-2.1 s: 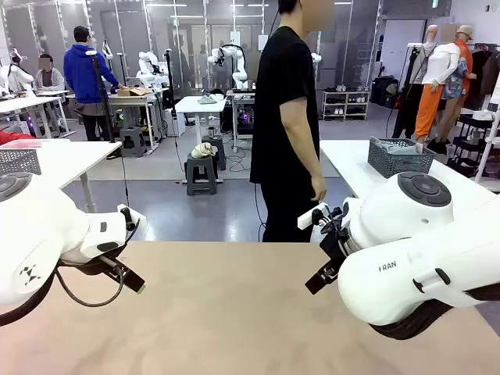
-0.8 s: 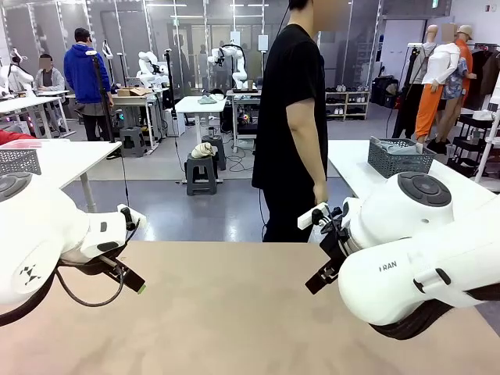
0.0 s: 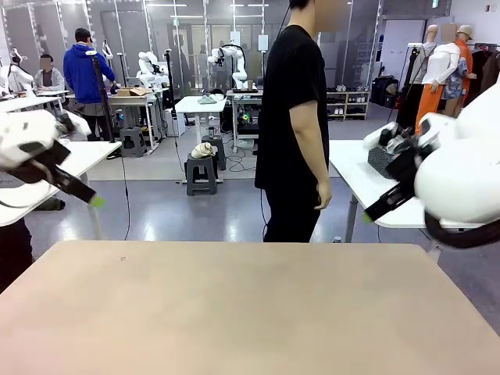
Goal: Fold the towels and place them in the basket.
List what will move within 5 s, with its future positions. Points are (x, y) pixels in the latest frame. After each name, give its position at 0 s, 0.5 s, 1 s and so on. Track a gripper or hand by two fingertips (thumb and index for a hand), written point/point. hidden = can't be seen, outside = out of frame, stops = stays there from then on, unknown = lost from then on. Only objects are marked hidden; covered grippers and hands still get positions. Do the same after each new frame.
hand on the left: (328, 202)/(316, 209) (328, 202)/(315, 209) (326, 203)/(313, 210) (326, 201)/(314, 207) (328, 195)/(316, 201) (330, 190)/(318, 196) (329, 188)/(317, 193) (334, 192)/(322, 198) (349, 181)/(339, 185) (393, 159)/(394, 167) (407, 151)/(411, 159)
robot's left gripper: (102, 207)/(81, 193) (45, 153)/(27, 138) outside outside outside (2, 79)/outside outside outside outside outside outside
robot's right gripper: (394, 200)/(367, 217) (447, 163)/(422, 183) outside/(478, 155) outside/(483, 151) outside/(486, 134) outside outside outside outside outside outside

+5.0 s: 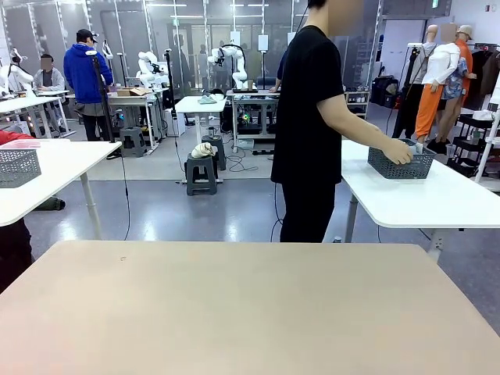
dark gray plastic basket: (401, 159) (380, 158) (384, 140) (389, 121) (393, 103) (392, 120) (391, 137) (390, 154) (425, 179) (450, 186) (455, 187)
gray towels: (398, 152) (379, 151) (376, 144) (373, 137) (370, 130) (369, 136) (368, 142) (367, 148) stops
hand on the left: (407, 151)/(411, 159) (390, 152)/(391, 161) (394, 133)/(395, 142) (398, 114)/(399, 123) (402, 95)/(402, 105) (403, 112)/(403, 121) (403, 128)/(404, 136) (403, 145)/(405, 152) (392, 179)/(388, 188) (319, 208)/(305, 213) (315, 208)/(300, 212)
hand on the right: (377, 134)/(382, 137) (362, 135)/(367, 138) (364, 122)/(370, 123) (365, 108)/(372, 107) (367, 95)/(374, 91) (369, 107)/(376, 106) (370, 120)/(377, 121) (372, 133)/(379, 136) (396, 155)/(406, 159) (418, 161)/(429, 166) (386, 152)/(392, 159)

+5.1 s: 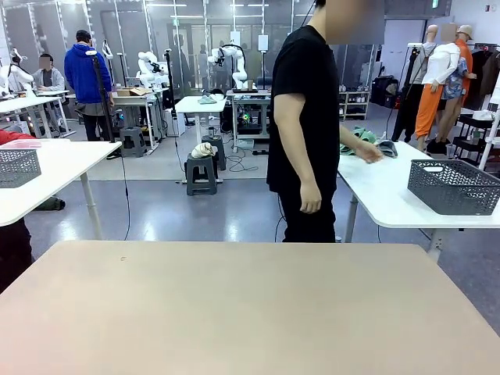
green towel: (356, 143) (356, 143) (356, 141) (355, 133) (350, 135) (343, 159) (336, 160) (375, 139) (398, 146) (362, 157) (311, 170)
hand on the left: (319, 206)/(304, 211) (334, 205)/(320, 210) (336, 207)/(322, 211) (339, 194)/(327, 200) (369, 127)/(372, 135) (359, 129)/(361, 138) (341, 156)/(339, 162) (406, 109)/(409, 116) (400, 130)/(401, 139) (345, 136)/(346, 144) (278, 138)/(279, 146)
hand on the right: (377, 150)/(382, 157) (357, 142)/(361, 147) (358, 127)/(363, 124) (356, 110)/(360, 108) (355, 106)/(359, 105) (348, 120)/(352, 123) outside (384, 99)/(387, 103) (366, 119)/(371, 123) (347, 127)/(349, 133) (328, 133)/(325, 142)

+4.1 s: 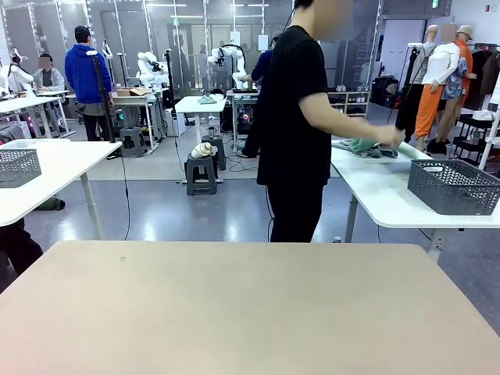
green towel: (402, 147) (352, 160) (301, 173) (251, 186) (232, 213) (225, 267) (225, 313) (225, 305) stops
hand on the left: (398, 134)/(399, 143) (332, 136)/(333, 145) (265, 139)/(266, 147) (198, 141)/(199, 148) (161, 154)/(161, 164) (152, 195)/(152, 207) (171, 252)/(170, 264) (175, 252)/(176, 262) (187, 235)/(189, 245) (235, 209)/(241, 217) (285, 200)/(284, 208)
hand on the right: (362, 123)/(367, 127) (343, 128)/(344, 135) (324, 134)/(321, 143) (305, 140)/(298, 152) (300, 153)/(295, 166) (301, 192)/(298, 206) (289, 253)/(289, 266) (284, 253)/(286, 266) (294, 232)/(304, 241) (298, 203)/(308, 207) (293, 185)/(298, 190)

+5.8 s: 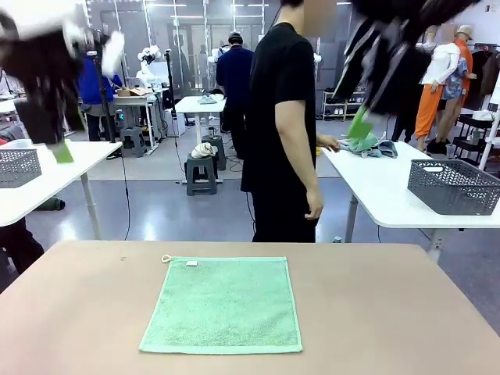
green towel: (362, 140) hidden hidden hidden hidden (358, 125) (352, 141) (341, 166) (378, 148) (399, 137) (369, 169)
hand on the left: (320, 211)/(306, 217) (348, 207)/(341, 214) outside outside outside (359, 123)/(363, 131) (357, 140)/(357, 147) (354, 168)/(348, 173) (406, 121)/(408, 129) (397, 123)/(398, 131) (354, 172)/(350, 178)
hand on the right: (330, 148)/(338, 149) outside outside outside outside (354, 108)/(360, 105) (350, 119)/(355, 119) (342, 138)/(347, 141) (381, 111)/(384, 115) (381, 99)/(384, 105) outside
robot's left gripper: (69, 165)/(84, 138) (92, 248)/(112, 217) (106, 285)/(125, 252) (107, 290)/(124, 257) (106, 292)/(124, 259) (115, 303)/(130, 268) (125, 337)/(138, 301) (142, 358)/(155, 320) (149, 366)/(162, 327) stops
robot's right gripper: (337, 111)/(348, 145) (296, 202)/(306, 235) (279, 240)/(283, 274) (286, 261)/(290, 295) (286, 262)/(290, 296) (287, 271)/(290, 306) (287, 295)/(289, 329) (286, 314)/(286, 350) (286, 323)/(288, 358) stops

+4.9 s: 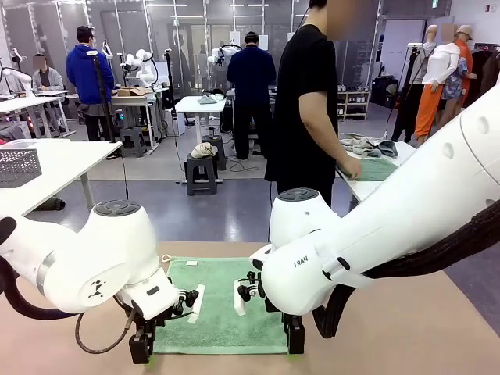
green towel: (370, 169) (366, 170) (368, 168) (371, 167) (373, 166) (364, 162) (355, 158) (354, 159) (355, 163) stops
hand on the left: (356, 172)/(352, 179) (345, 173)/(339, 176) (364, 171)/(358, 175) (382, 170)/(377, 175) (400, 168)/(395, 174) (391, 167)/(387, 174) (382, 167)/(378, 174) (364, 166)/(362, 172) (357, 165)/(352, 173) (358, 168)/(353, 176) (361, 169)/(356, 175)
hand on the right: outside outside outside outside (355, 148)/(362, 152) (352, 143)/(358, 146) (348, 137)/(354, 141) (351, 139)/(357, 142) (358, 150)/(365, 154) (354, 152)/(362, 155) (338, 152)/(345, 154)
robot's left gripper: (149, 365)/(161, 328) (146, 372)/(160, 335) (145, 370)/(159, 333) (143, 368)/(157, 332) (143, 365)/(156, 329) (141, 364)/(155, 328) (140, 366)/(154, 330) (141, 367)/(153, 335) (146, 357)/(151, 341) (148, 348)/(149, 346) (148, 344)/(149, 343)
robot's right gripper: (287, 324)/(292, 359) (290, 327)/(294, 362) (292, 331)/(297, 365) (292, 331)/(298, 365) (295, 331)/(300, 366) (295, 331)/(300, 367) (295, 331)/(300, 367) (295, 336)/(299, 368) (294, 342)/(295, 356) (293, 345)/(294, 349) (294, 345)/(294, 347)

